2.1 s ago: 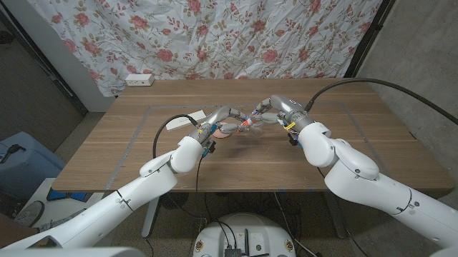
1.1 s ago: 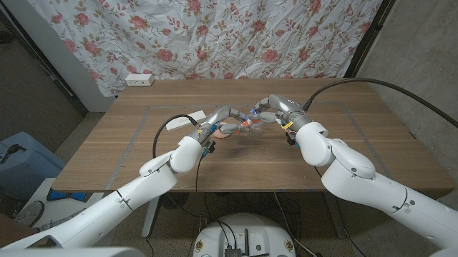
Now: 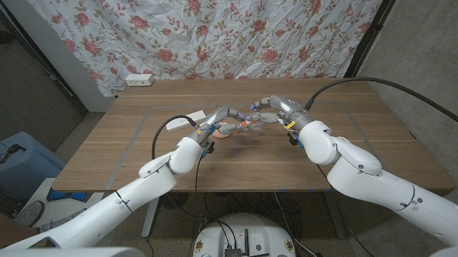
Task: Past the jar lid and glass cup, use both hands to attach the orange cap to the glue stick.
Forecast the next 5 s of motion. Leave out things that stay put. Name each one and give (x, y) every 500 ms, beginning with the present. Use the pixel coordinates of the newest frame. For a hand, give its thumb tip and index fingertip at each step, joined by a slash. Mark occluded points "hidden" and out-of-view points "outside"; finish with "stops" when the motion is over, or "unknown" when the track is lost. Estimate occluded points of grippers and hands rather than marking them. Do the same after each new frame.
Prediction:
robot's right hand: (249, 113) (250, 111) (252, 108) (254, 107) (256, 107) (259, 109) (260, 111) (258, 114) (256, 115) stops

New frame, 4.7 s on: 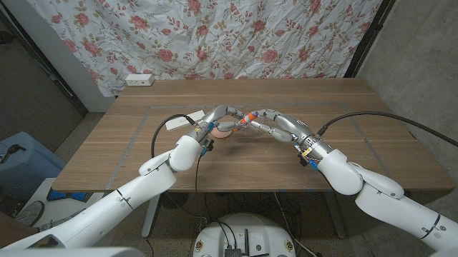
right robot hand: (250, 123)/(253, 114) (249, 122)/(252, 114) (248, 121)/(250, 113) (247, 122)/(249, 113) (246, 122)/(248, 114) (248, 119)/(249, 111) (252, 117)/(252, 109) (256, 116)/(257, 107) (259, 117)/(260, 109) (258, 119)/(259, 111) (254, 120)/(256, 114)

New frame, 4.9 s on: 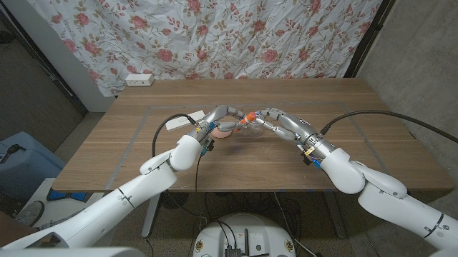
robot's right hand: (257, 115) (254, 116) (252, 117) (252, 118) (251, 119) (251, 121) (250, 122) (249, 123) (250, 121) (253, 117) (257, 114)

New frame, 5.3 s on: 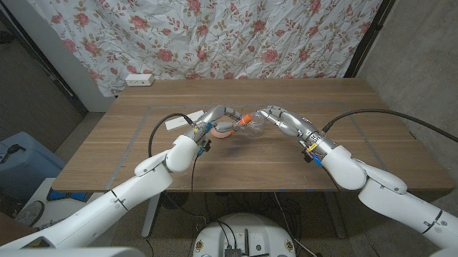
orange and white glue stick: (239, 124) (236, 125) (233, 126) (229, 128) (225, 130) (223, 133) (221, 136) (221, 140) (220, 144) (220, 148) (219, 148)
orange cap: (247, 119) (244, 119) (242, 121) (239, 124) (235, 127) (234, 131) (233, 136) (232, 140) (232, 146) (231, 151) (231, 150)
left robot hand: (240, 127)/(241, 119) (237, 127)/(238, 119) (234, 129)/(235, 121) (231, 130)/(232, 124) (227, 132)/(229, 126) (226, 136)/(228, 129) (225, 139)/(228, 133) (224, 144)/(227, 137) (223, 149)/(227, 140) (223, 153)/(226, 144) (222, 154)/(225, 144)
right robot hand: (258, 111)/(257, 114) (267, 105)/(264, 107) (276, 99)/(272, 100) (284, 92)/(279, 94) (291, 86)/(284, 89) (296, 83)/(288, 88) (300, 82)/(291, 88) (305, 82)/(295, 88) (310, 82)/(298, 88) (316, 82)/(302, 89) (315, 83)/(302, 89)

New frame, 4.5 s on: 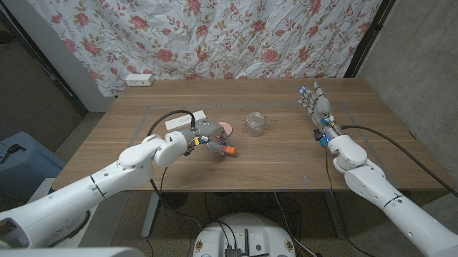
left robot hand: (223, 153)/(226, 144) (222, 154)/(225, 144) (222, 154)/(225, 144) (221, 154)/(224, 144) (220, 153)/(224, 143) (220, 155)/(225, 142) (221, 156)/(225, 140) (222, 152)/(225, 135) (223, 142)/(224, 128) (223, 133)/(221, 120) (223, 123)/(218, 112)

